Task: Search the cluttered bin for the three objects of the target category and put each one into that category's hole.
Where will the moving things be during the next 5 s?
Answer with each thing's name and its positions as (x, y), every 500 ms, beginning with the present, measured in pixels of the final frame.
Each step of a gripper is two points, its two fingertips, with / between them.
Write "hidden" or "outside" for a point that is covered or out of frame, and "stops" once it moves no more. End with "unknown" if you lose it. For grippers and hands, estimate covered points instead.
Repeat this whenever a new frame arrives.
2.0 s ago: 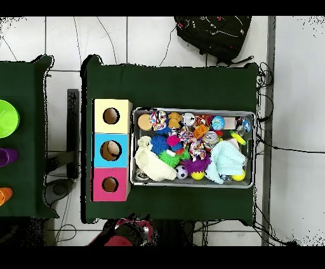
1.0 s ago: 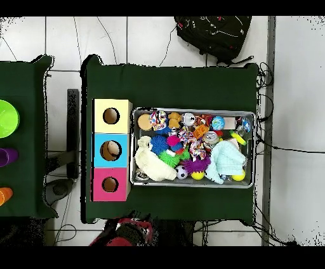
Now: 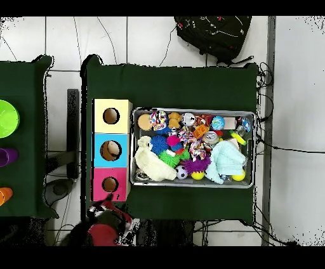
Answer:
gripper: (117, 198)/(128, 204) (200, 200)/(211, 208) (210, 204)/(224, 206) (153, 193)/(166, 193) (128, 200)/(140, 202) (153, 189)/(164, 195) (179, 200)/(188, 208) (144, 230)/(152, 240) (173, 217)/(184, 223) (210, 189)/(224, 196) (215, 198)/(226, 208)

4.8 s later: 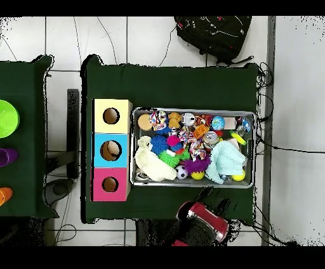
gripper: (217, 190)/(230, 198) (196, 206)/(204, 216) (179, 203)/(188, 211) (166, 198)/(177, 201) (204, 200)/(214, 207) (199, 219)/(207, 229) (210, 205)/(218, 214) (210, 179)/(218, 187) (202, 160)/(211, 167) (202, 136)/(210, 143) (189, 126)/(197, 131)

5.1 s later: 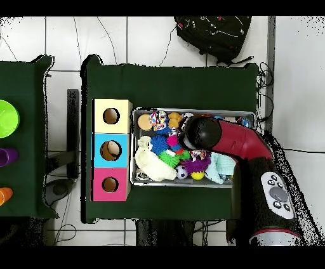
gripper: (187, 126)/(196, 131) (190, 124)/(199, 129) (191, 128)/(200, 133) (190, 127)/(200, 132) (189, 124)/(199, 129) (197, 126)/(207, 132) (205, 129)/(215, 135) (179, 122)/(189, 126) (145, 114)/(156, 117) (179, 106)/(189, 112) (229, 118)/(237, 126)

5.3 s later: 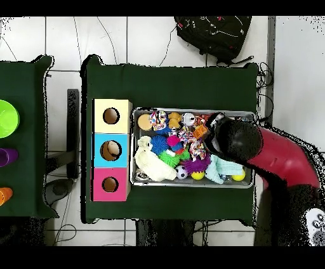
gripper: (215, 119)/(224, 126) (172, 118)/(182, 123) (166, 113)/(176, 117) (170, 123)/(180, 127) (186, 135)/(195, 141) (184, 147)/(192, 152) (179, 153)/(187, 158) (188, 160)/(196, 165) (200, 161)/(209, 166) (212, 149)/(221, 154) (214, 135)/(222, 140)

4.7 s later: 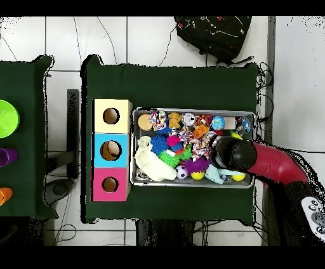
gripper: (216, 140)/(225, 146) (210, 133)/(219, 138) (204, 130)/(213, 135) (196, 127)/(205, 131) (188, 133)/(197, 137) (184, 141)/(193, 144) (184, 148)/(192, 152) (187, 150)/(196, 154) (198, 149)/(199, 149) (202, 138)/(203, 138) (198, 135)/(207, 139)

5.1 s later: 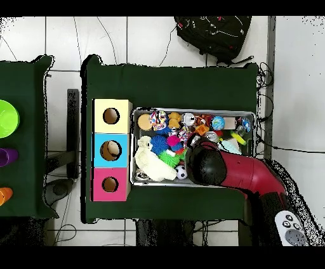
gripper: (199, 135)/(207, 139) (205, 135)/(205, 135) (202, 128)/(212, 133) (209, 128)/(210, 128) (208, 123)/(215, 126) (206, 121)/(215, 125) (197, 121)/(197, 121) (181, 129)/(191, 133) (175, 142)/(185, 145) (181, 158)/(191, 161) (201, 161)/(210, 165)

